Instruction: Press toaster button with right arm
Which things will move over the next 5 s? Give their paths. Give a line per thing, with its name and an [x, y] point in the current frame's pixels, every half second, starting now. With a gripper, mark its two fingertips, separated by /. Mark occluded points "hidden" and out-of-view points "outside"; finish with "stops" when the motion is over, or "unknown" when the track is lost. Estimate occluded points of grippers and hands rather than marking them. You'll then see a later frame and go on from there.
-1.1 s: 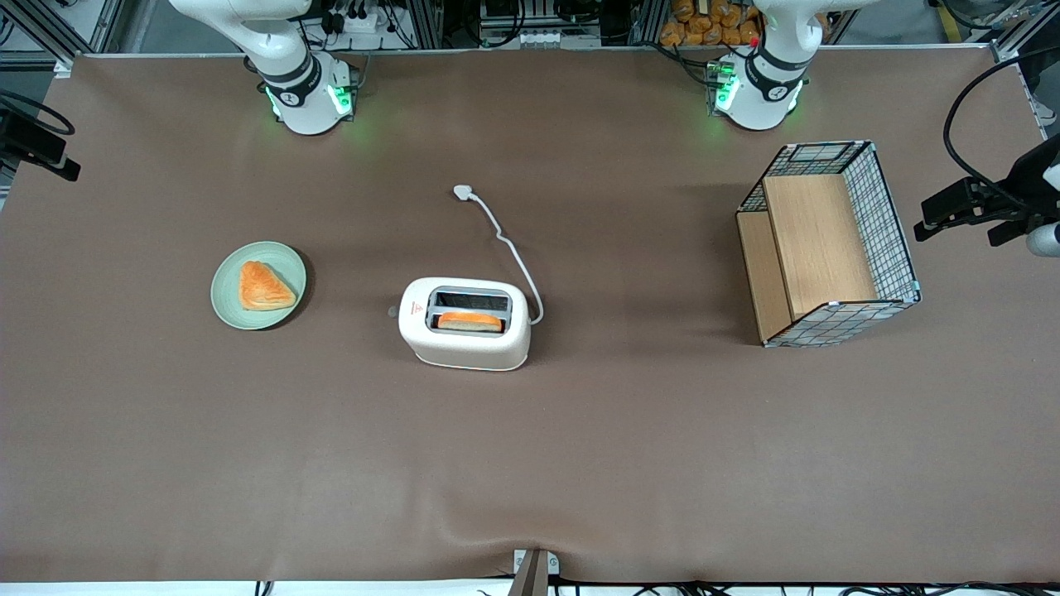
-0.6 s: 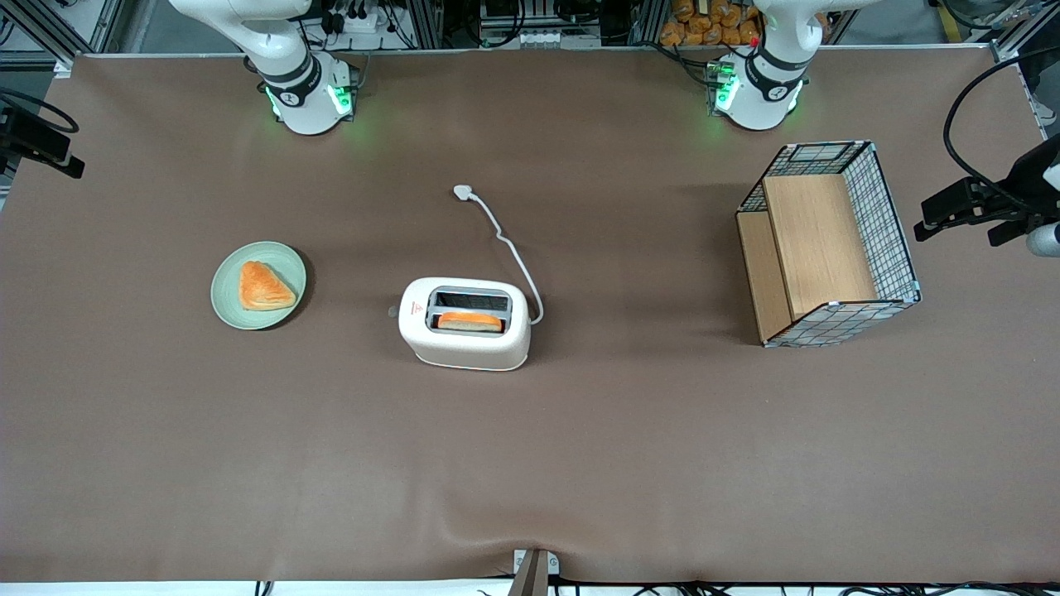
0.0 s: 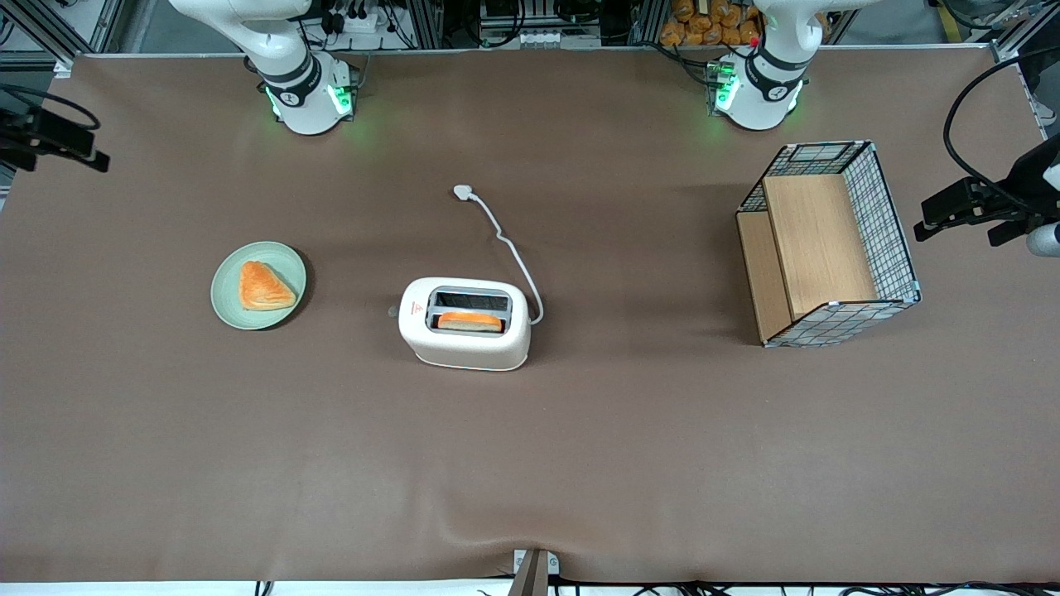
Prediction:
gripper: [43, 166]/[108, 165] [133, 180]/[185, 173] [233, 225]/[270, 219] [306, 261]/[335, 262] [337, 270]/[351, 271] [364, 282]/[365, 282] [376, 300]/[377, 300] [391, 302]/[392, 302] [396, 305]/[396, 305] stops

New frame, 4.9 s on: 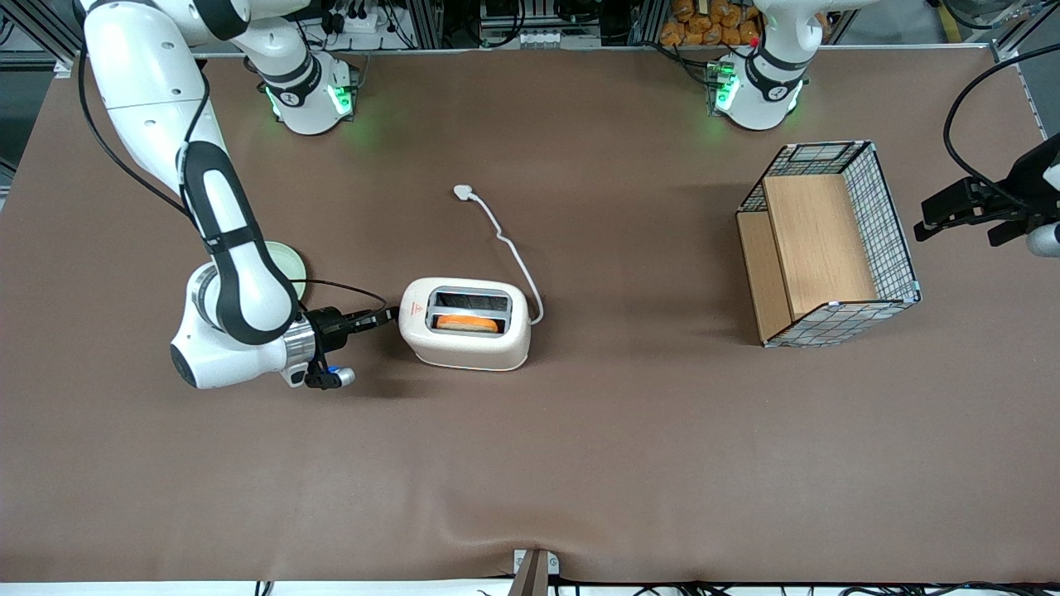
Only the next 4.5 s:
gripper: [400, 310]/[400, 310] [401, 312]/[401, 312] [401, 312]/[401, 312] [400, 320]/[400, 320] [376, 336]/[378, 336] [284, 338]/[307, 330] [190, 316]/[238, 298] [93, 252]/[152, 237] [58, 186]/[122, 186] [47, 185]/[111, 187]

